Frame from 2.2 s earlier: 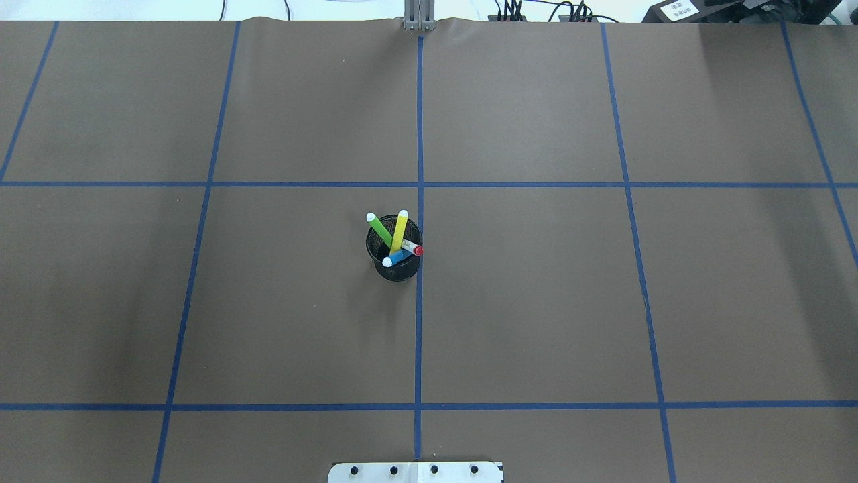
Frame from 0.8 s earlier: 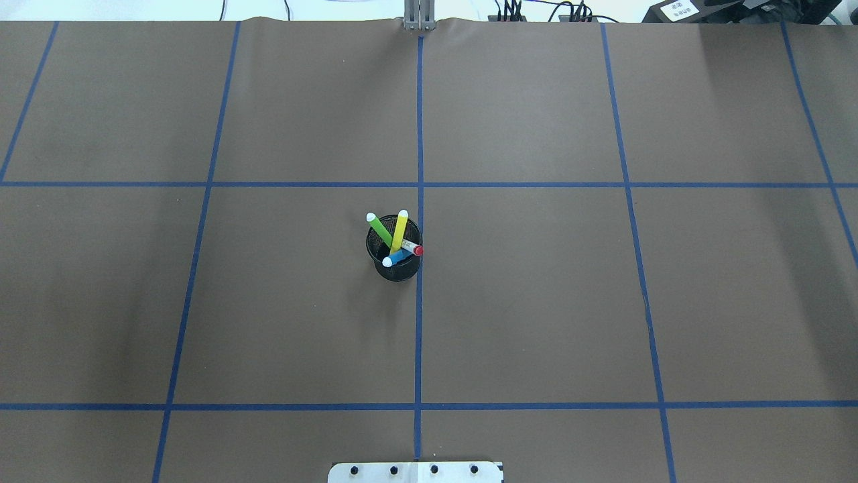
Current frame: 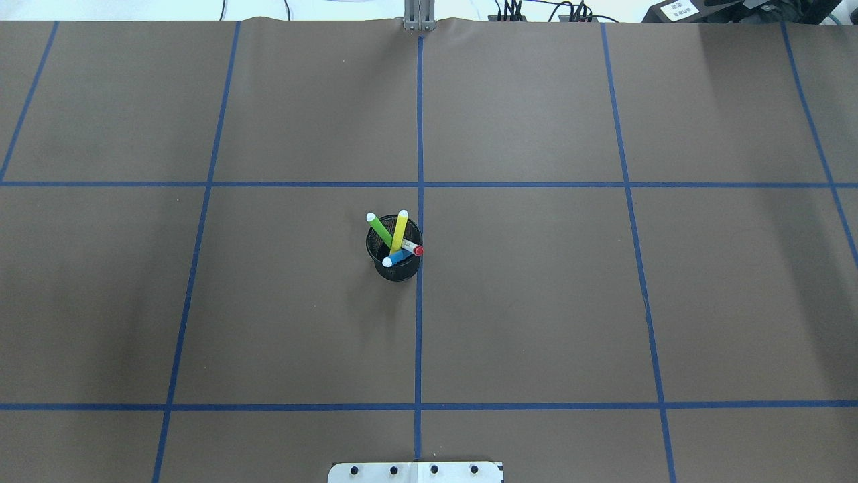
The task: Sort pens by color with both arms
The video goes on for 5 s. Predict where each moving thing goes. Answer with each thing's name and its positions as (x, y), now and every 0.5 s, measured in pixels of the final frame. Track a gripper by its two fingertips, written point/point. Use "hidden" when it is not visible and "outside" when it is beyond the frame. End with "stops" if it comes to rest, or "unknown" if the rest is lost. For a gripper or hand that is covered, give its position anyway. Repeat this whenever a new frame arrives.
robot's left gripper: outside outside outside outside outside outside outside outside/(53, 89) (30, 86)/(82, 95) (39, 95)/(90, 104) (67, 112)/(117, 119)
robot's right gripper: outside outside outside outside outside outside outside (770, 110)/(819, 106) (640, 123)/(693, 122) (498, 162)/(558, 170) (394, 165)/(455, 173)

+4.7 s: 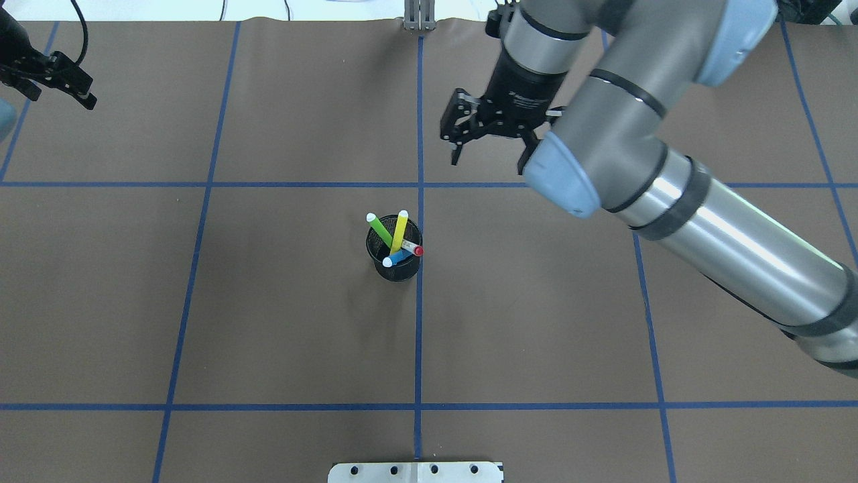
yellow pen: (398, 233) hidden hidden hidden hidden hidden hidden hidden hidden hidden (382, 241)
robot's left gripper: (41, 97)/(92, 106) (78, 115)/(128, 122) (87, 117)/(136, 123) stops
robot's right gripper: (462, 162)/(522, 170) (380, 175)/(441, 181) (361, 218)/(419, 218) (346, 228)/(400, 229) (351, 243)/(392, 246) (360, 248)/(399, 251) (367, 251)/(402, 254) (375, 255)/(401, 257) (378, 259)/(401, 261) (382, 262)/(397, 263) (380, 253)/(392, 254)

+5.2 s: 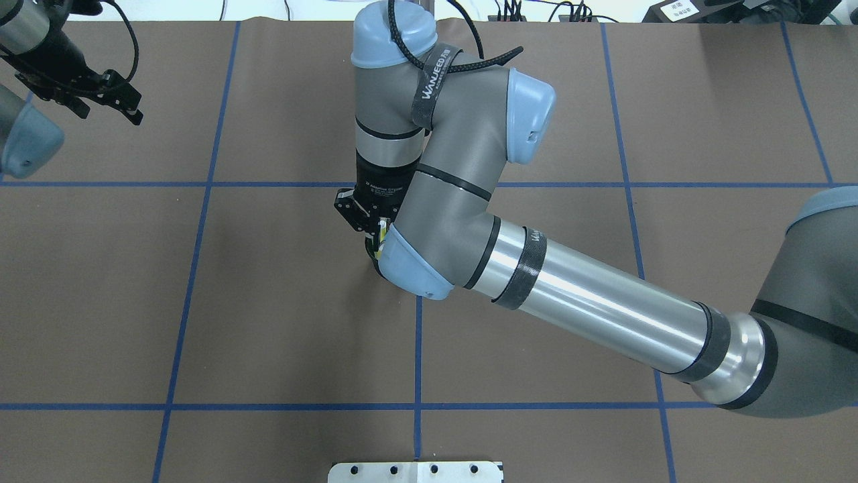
blue pen: hidden hidden (395, 158) hidden hidden hidden hidden hidden hidden (457, 115) (457, 115)
robot's left gripper: (89, 114)/(139, 121) (90, 114)/(139, 121) (91, 113)/(141, 119) (94, 111)/(143, 117) (97, 108)/(147, 114) (101, 104)/(151, 110) (103, 102)/(152, 109) (103, 101)/(153, 108) (107, 97)/(157, 104) (125, 77)/(175, 85) (188, 76)/(234, 89)
robot's right gripper: (379, 247)/(391, 249) (382, 234)/(395, 236) (384, 187)/(399, 190) (391, 105)/(405, 105) (430, 61)/(441, 60) (468, 81)/(477, 80) (460, 110)/(469, 109) (458, 120)/(468, 118) (445, 120)/(475, 115) (437, 97)/(484, 92) (472, 56)/(522, 60)

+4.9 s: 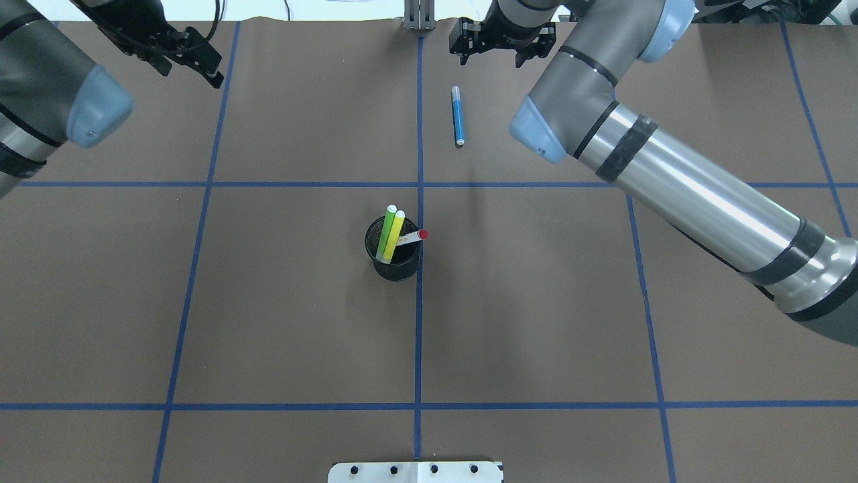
robot's left gripper: (173, 72)/(221, 84) (257, 96)/(297, 120) (334, 89)/(367, 130) (400, 105)/(413, 167) (416, 138)/(431, 195) (424, 175)/(441, 230) (424, 201)/(438, 252) (418, 211)/(430, 256) (418, 223)/(428, 257) (420, 231)/(428, 260) (420, 236)/(428, 260)
robot's right gripper: (465, 61)/(515, 63) (507, 38)/(560, 51) (543, 41)/(597, 59) (575, 50)/(628, 71) (588, 51)/(641, 73) (595, 47)/(648, 70) (598, 49)/(650, 73) stops

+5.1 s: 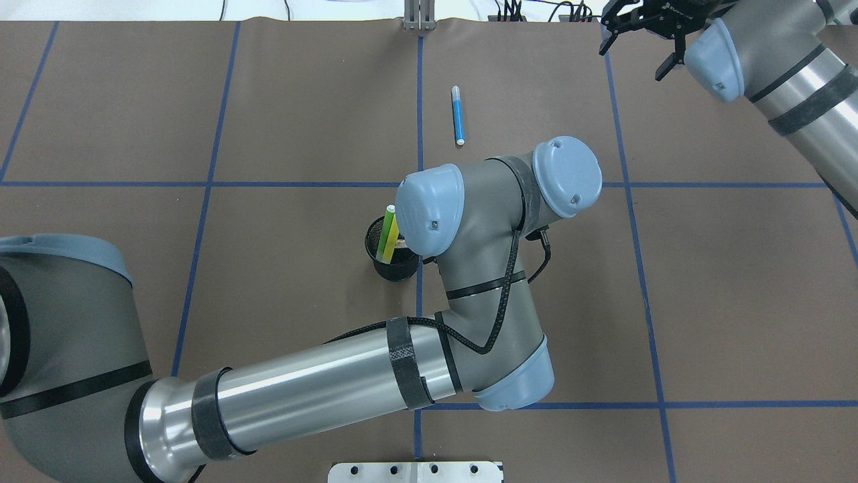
white pen with red cap: (406, 240) (406, 240) (406, 240) (406, 239) (407, 236) hidden hidden hidden (378, 137) hidden hidden
yellow pen: (393, 237) (393, 237) (393, 237) (390, 239) (380, 242) (377, 238) (375, 249) (376, 244) (377, 237) stops
robot's left gripper: (420, 235)/(427, 259) (418, 231)/(425, 255) (415, 228)/(422, 251) (413, 228)/(419, 248) (413, 227)/(415, 236) (413, 215)/(416, 225) (402, 202)/(405, 213) (387, 180)/(390, 192) (379, 120)/(383, 132) (374, 52)/(381, 63) (368, 29)/(377, 36)
robot's right gripper: (603, 54)/(654, 77) (602, 54)/(654, 77) (602, 55)/(653, 78) (602, 55)/(653, 78) (600, 55)/(651, 78) (599, 55)/(651, 78) (596, 56)/(647, 78) (593, 55)/(645, 77) (593, 52)/(644, 74) (591, 51)/(641, 71) (588, 50)/(637, 70)

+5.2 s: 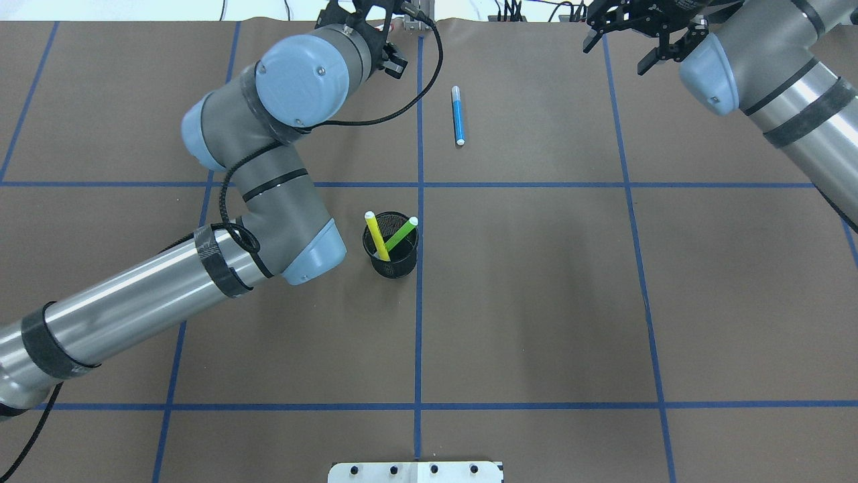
white pen with red cap: hidden (390, 67) hidden hidden hidden (406, 122) stops
robot's left gripper: (372, 33)/(381, 39) (390, 63)/(399, 67) (407, 71)/(416, 74) (407, 71)/(416, 74) (394, 65)/(436, 80) outside/(425, 22) outside outside outside stops
robot's right gripper: (586, 50)/(636, 70) (584, 50)/(634, 70) (584, 51)/(634, 71) (584, 50)/(634, 70) (585, 51)/(634, 71) (581, 41)/(631, 60) (557, 48)/(609, 68) (486, 84)/(540, 112) (437, 153)/(490, 179) (412, 203)/(462, 224) (407, 214)/(453, 232)

